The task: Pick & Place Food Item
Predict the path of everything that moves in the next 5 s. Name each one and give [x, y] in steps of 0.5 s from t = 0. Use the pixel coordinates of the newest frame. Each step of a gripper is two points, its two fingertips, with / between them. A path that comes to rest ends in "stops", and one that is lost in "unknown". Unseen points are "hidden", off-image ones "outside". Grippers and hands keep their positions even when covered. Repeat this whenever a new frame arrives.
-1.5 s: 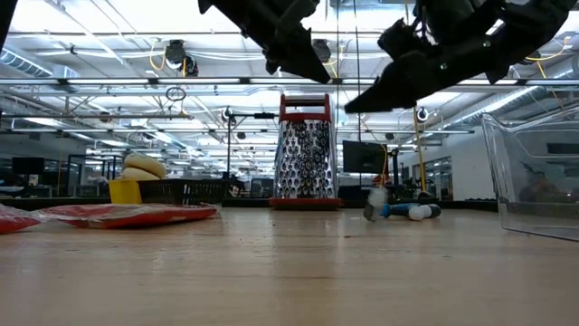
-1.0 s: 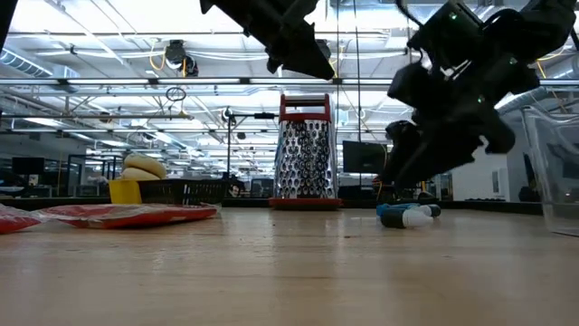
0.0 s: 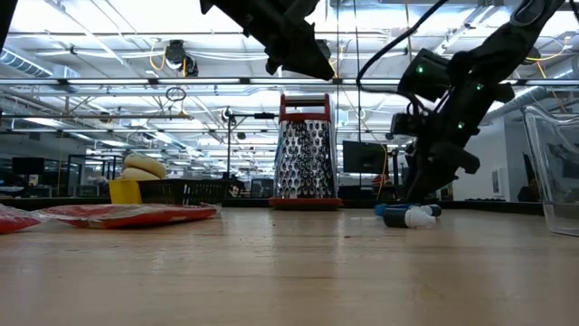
dark dropper bottle with white cap: [422, 210] [406, 192] [391, 174] [362, 104] [356, 83] [356, 81] [356, 81] [356, 82] [276, 100] [216, 137] [172, 168]
robot's left gripper: [329, 76]/[331, 74] [329, 76]/[331, 74] [330, 74]/[332, 73] [345, 80]/[353, 70] [345, 82]/[355, 74] [351, 75]/[357, 70] [351, 76]/[354, 72] [349, 79]/[351, 77] [269, 97]/[271, 96] [216, 137]/[219, 136] [171, 167]/[175, 166]
robot's right gripper: [414, 195]/[409, 191] [416, 204]/[412, 201] [401, 180]/[400, 178] [365, 96]/[364, 97] [360, 81]/[359, 81] [360, 81]/[359, 81] [360, 80]/[359, 81] [359, 80]/[357, 81] [363, 90]/[360, 94] [367, 97]/[363, 101] [367, 97]/[363, 101]

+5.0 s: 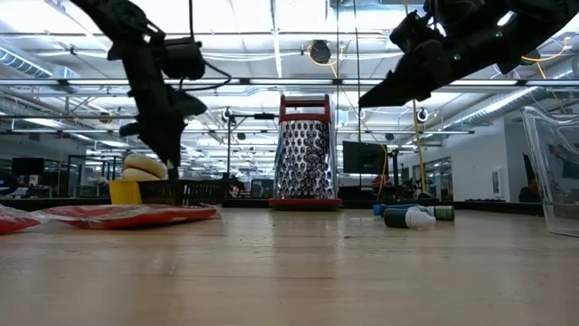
small blue bottle: [397, 210] [397, 210] [397, 210] [397, 210] [397, 210] [397, 210] [397, 210] [397, 210] [381, 173] [361, 126] [353, 102]
green-labelled dropper bottle with white cap: [435, 213] [435, 213] [435, 213] [435, 213] [435, 213] [435, 213] [439, 213] [456, 214] [460, 213] stops
robot's left gripper: [171, 167]/[175, 166] [171, 180]/[174, 179] [172, 197]/[176, 197] [165, 200]/[178, 199] [164, 200]/[179, 199] [180, 170]/[193, 170] [256, 91]/[265, 82] [274, 66]/[282, 55] [273, 67]/[282, 55] [287, 72]/[293, 57] [323, 85]/[328, 75]
robot's right gripper: [367, 97]/[363, 101] [366, 97]/[363, 100] [366, 97]/[363, 100] [366, 97]/[363, 100] [366, 97]/[363, 100] [368, 100]/[365, 103] [409, 174]/[405, 172] [414, 207]/[410, 203] [411, 202]/[410, 201] [371, 128]/[370, 129] [362, 105]/[361, 106]

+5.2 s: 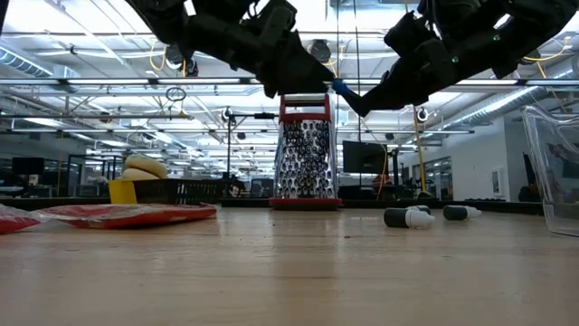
small blue bottle: [351, 97] [351, 97] [351, 97] [351, 97] [351, 97] [351, 97] [352, 99] [339, 102] [269, 108] [200, 114] [173, 150]
robot's left gripper: [328, 88]/[333, 78] [336, 96]/[343, 85] [345, 99]/[353, 89] [340, 105]/[347, 96] [343, 101]/[345, 98] [345, 98]/[348, 94] [345, 97]/[351, 89] [348, 93]/[351, 89] [310, 82]/[312, 79] [201, 112]/[204, 112] [162, 153]/[165, 154]

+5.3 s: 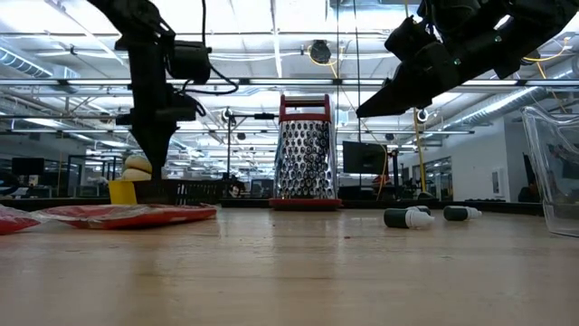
small blue bottle: [157, 171] [157, 184] hidden hidden hidden hidden hidden hidden hidden hidden hidden
robot's left gripper: [157, 165]/[160, 165] [156, 177]/[160, 177] [157, 179]/[161, 179] [159, 178]/[163, 179] [160, 178]/[164, 178] [158, 185]/[162, 185] [157, 185]/[162, 186] [157, 185]/[163, 186] [154, 185]/[167, 186] [173, 155]/[185, 154] [233, 84]/[242, 75]
robot's right gripper: [366, 107]/[362, 111] [366, 107]/[362, 111] [366, 107]/[362, 111] [366, 107]/[362, 111] [366, 106]/[361, 110] [365, 106]/[361, 110] [366, 106]/[361, 110] [366, 106]/[361, 110] [366, 106]/[361, 110] [366, 107]/[362, 111] [440, 176]/[430, 176]

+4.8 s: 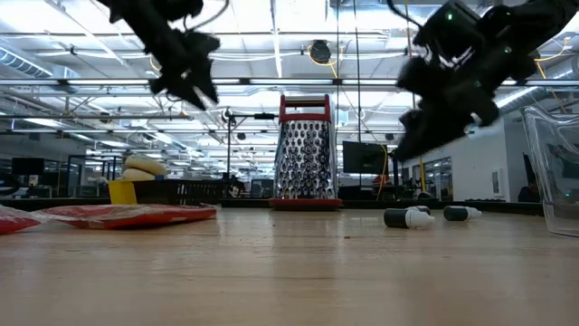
green-labelled dropper bottle with white cap: [461, 213] [461, 213] [456, 213] [450, 213] [447, 213] [449, 213] [449, 213] [449, 213] [418, 179] [390, 147] [367, 117]
robot's left gripper: [207, 110]/[218, 103] [253, 87]/[262, 79] [263, 105]/[272, 99] [265, 103]/[274, 96] [265, 102]/[275, 95] [265, 102]/[275, 95] [265, 102]/[275, 95] [266, 102]/[275, 95] [272, 99]/[281, 89] [324, 98]/[329, 84] [357, 97]/[362, 88]
robot's right gripper: [407, 154]/[399, 155] [464, 187]/[453, 186] [480, 192]/[468, 192] [457, 197]/[449, 189] [461, 191]/[453, 186] [470, 193]/[461, 191] [461, 201]/[453, 199] [460, 206]/[455, 205] [447, 194]/[444, 193] [387, 139]/[386, 140] [370, 116]/[369, 117]

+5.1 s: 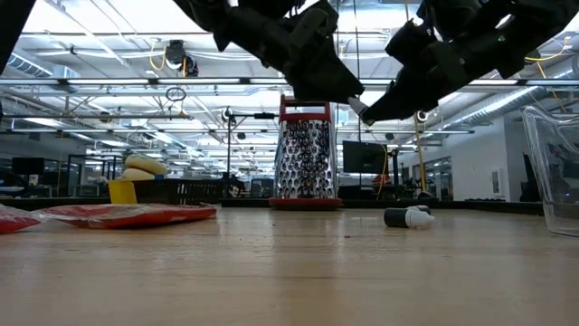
green-labelled dropper bottle with white cap: [362, 110] [359, 101] [359, 101] [356, 96] [279, 115] [249, 142] [289, 182] [313, 206] stops
robot's left gripper: [356, 99]/[360, 90] [353, 103]/[358, 94] [355, 100]/[357, 97] [350, 93]/[351, 91] [273, 97]/[274, 96] [202, 144]/[203, 144] [198, 156]/[198, 156] [232, 141]/[235, 139] [243, 133]/[247, 130] [247, 130]/[251, 127] [252, 126]/[256, 123]
robot's right gripper: [369, 112]/[368, 114] [368, 103]/[365, 105] [368, 104]/[365, 106] [367, 101]/[364, 104] [372, 109]/[368, 112] [373, 111]/[369, 114] [370, 113]/[367, 115] [342, 165]/[344, 162] [321, 193]/[324, 187] [332, 209]/[333, 203] [333, 209]/[334, 206]

